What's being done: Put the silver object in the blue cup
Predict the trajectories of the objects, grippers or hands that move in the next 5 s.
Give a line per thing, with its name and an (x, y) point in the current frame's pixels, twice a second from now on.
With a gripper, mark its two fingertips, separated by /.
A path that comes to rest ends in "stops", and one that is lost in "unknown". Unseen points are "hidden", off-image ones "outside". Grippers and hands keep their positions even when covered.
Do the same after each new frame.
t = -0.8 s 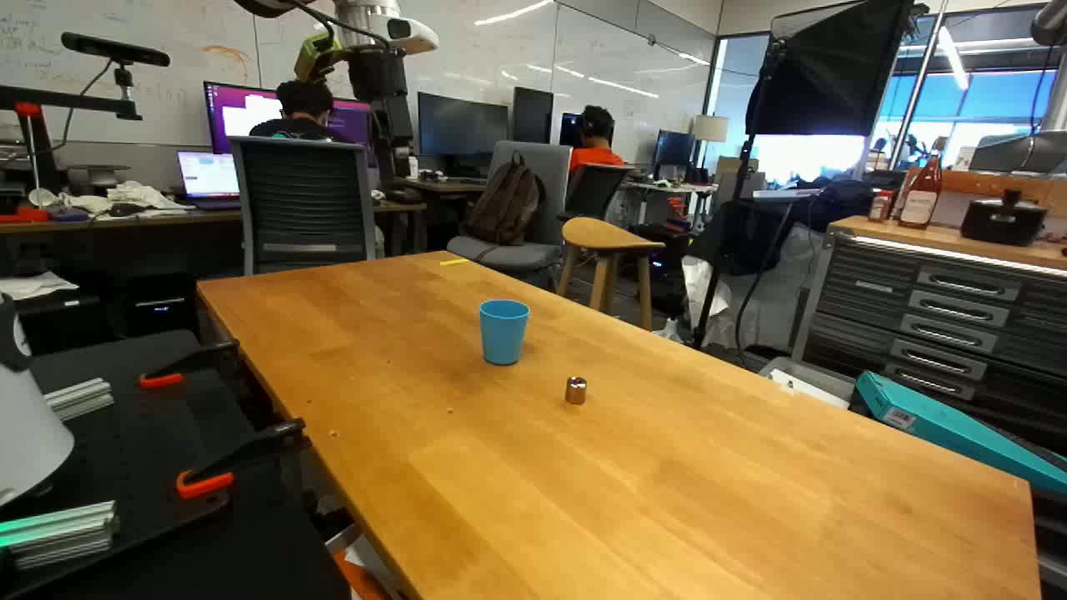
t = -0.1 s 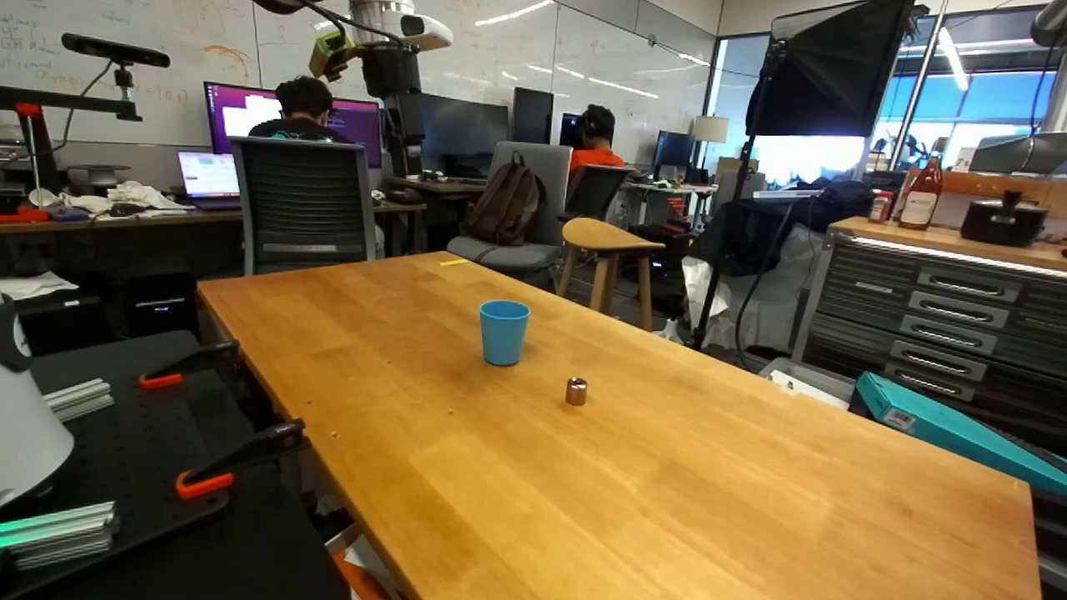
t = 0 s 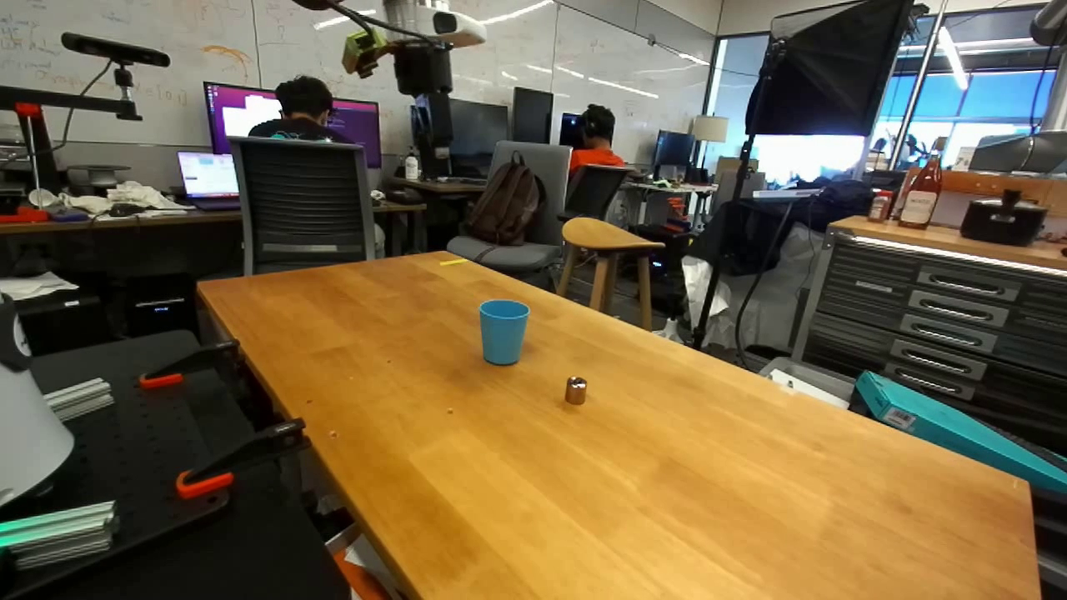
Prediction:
small silver metal cylinder: (575, 390) (575, 390) (575, 390) (575, 390) (575, 390) (574, 381) (557, 334) (524, 273) (509, 265) hidden hidden
gripper: (442, 175)/(428, 175) (551, 242)/(545, 226) (585, 353)/(585, 325) (565, 386)/(570, 357) (565, 399)/(573, 369) (573, 400)/(576, 386) (561, 340)/(561, 330) (517, 262)/(516, 253) (508, 288)/(509, 278) (502, 319)/(504, 308) (511, 309)/(511, 308)

